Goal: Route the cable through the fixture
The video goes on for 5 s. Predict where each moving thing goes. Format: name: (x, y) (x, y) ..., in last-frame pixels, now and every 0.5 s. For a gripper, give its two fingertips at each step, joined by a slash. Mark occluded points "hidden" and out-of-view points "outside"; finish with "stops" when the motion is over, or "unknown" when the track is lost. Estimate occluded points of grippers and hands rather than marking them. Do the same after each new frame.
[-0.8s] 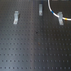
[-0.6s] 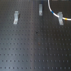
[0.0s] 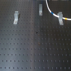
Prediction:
white cable with colored bands: (54, 14) (53, 15) (52, 14) (50, 13) (50, 12) (50, 12) (50, 14) (50, 14) (51, 14) stops
robot gripper: outside outside outside (38, 4)/(39, 3) (38, 4)/(39, 3) (37, 3)/(38, 2) (37, 3)/(38, 2) (37, 3)/(38, 3) (36, 3)/(37, 3) (36, 4)/(37, 3) (36, 4)/(37, 4)

